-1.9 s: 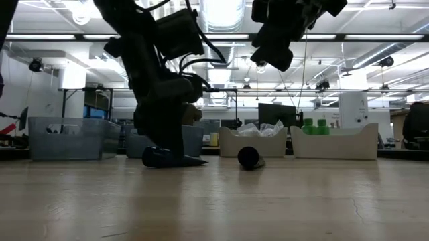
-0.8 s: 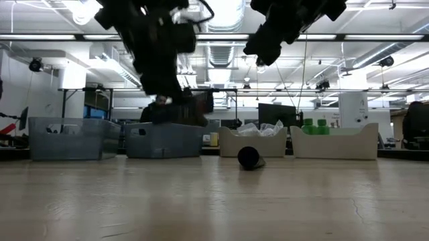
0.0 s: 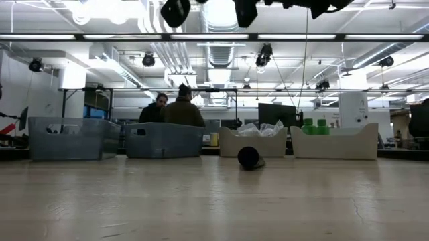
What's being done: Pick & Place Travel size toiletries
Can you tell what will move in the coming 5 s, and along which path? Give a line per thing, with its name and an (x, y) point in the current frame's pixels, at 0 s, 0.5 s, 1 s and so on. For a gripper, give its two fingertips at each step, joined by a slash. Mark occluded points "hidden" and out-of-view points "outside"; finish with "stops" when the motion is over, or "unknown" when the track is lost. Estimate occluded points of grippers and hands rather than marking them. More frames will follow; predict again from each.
dark blue toiletry tube: hidden hidden hidden (219, 23) (214, 40) (213, 40) (197, 48) (155, 61) (118, 81) (102, 112) (102, 127)
robot's left gripper: outside outside outside (199, 6)/outside (208, 21)/(209, 6) (211, 20)/(212, 17) (209, 24)/(209, 23) (158, 43)/(158, 43) (120, 60)/(120, 60) (105, 91)/(106, 91) (106, 100)/(107, 101)
robot's right gripper: outside outside outside (223, 16)/(223, 17) (217, 32)/(217, 33) (216, 32)/(216, 32) (216, 32)/(216, 34) (219, 32)/(219, 45) (218, 35)/(219, 48) (218, 37)/(219, 47) (218, 39)/(219, 45)

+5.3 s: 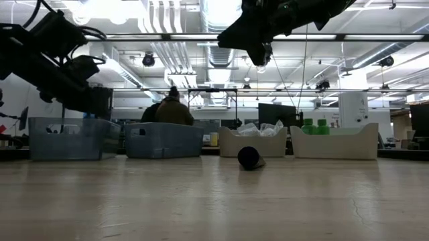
robot's left gripper: (104, 107)/(105, 107) (103, 110)/(106, 110) (114, 91)/(121, 90) (139, 55)/(141, 50) (166, 38)/(165, 30) (190, 70)/(188, 63) (217, 118)/(220, 115) (230, 139)/(233, 138) (228, 159)/(230, 160) (240, 127)/(242, 126) (235, 157)/(237, 157)
robot's right gripper: (218, 39)/(219, 44) (218, 40)/(219, 43) (218, 38)/(218, 42) (222, 44)/(224, 54) (244, 48)/(251, 74) (271, 99)/(283, 114) (280, 144)/(287, 156) (271, 143)/(280, 157) (260, 148)/(277, 168) (253, 147)/(273, 170) (251, 147)/(269, 167)

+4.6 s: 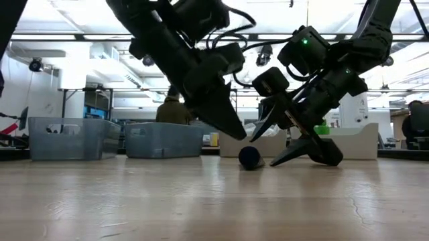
dark blue toiletry tube: (251, 158) (257, 159) (260, 159) (259, 158) (261, 158) (255, 134) (220, 62) (212, 35) (210, 29) (204, 31) (173, 42)
robot's left gripper: (237, 134)/(239, 133) (235, 161)/(237, 162) (242, 162)/(244, 163) (243, 161)/(244, 162) (235, 138)/(237, 138) (194, 70)/(196, 63) (181, 53)/(186, 35) (193, 25)/(197, 4) (195, 15)/(196, 8) (195, 10)/(195, 10) (166, 22)/(166, 22)
robot's right gripper: (252, 146)/(271, 168) (251, 148)/(269, 167) (248, 158)/(266, 177) (247, 158)/(257, 169) (254, 163)/(255, 164) (250, 131)/(250, 132) (220, 58)/(220, 59) (210, 30)/(210, 30) (209, 23)/(209, 23) (209, 22)/(209, 23) (208, 22)/(210, 28)

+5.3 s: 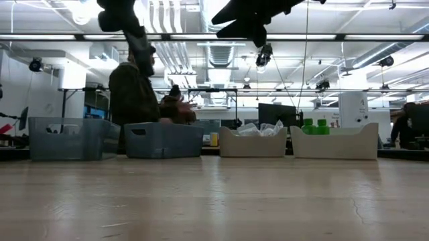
dark blue toiletry tube: (140, 54) (99, 75) (77, 104) (73, 128) (80, 133) (86, 133) stops
robot's left gripper: (139, 34)/(139, 34) (99, 50)/(99, 50) (86, 87)/(86, 87) (79, 114)/(79, 114) (83, 110)/(83, 110) (98, 77)/(100, 74) (100, 26)/(104, 20) (103, 13)/(106, 5) outside (86, 5)/outside (103, 22)/(99, 13)
robot's right gripper: (212, 23)/(216, 35) (231, 27)/(233, 40) (240, 40)/(242, 50) (240, 41)/(241, 49) (240, 43)/(241, 48) (240, 44)/(241, 47) (241, 45)/(242, 48) (241, 45)/(242, 48) (280, 12)/(278, 16) outside outside

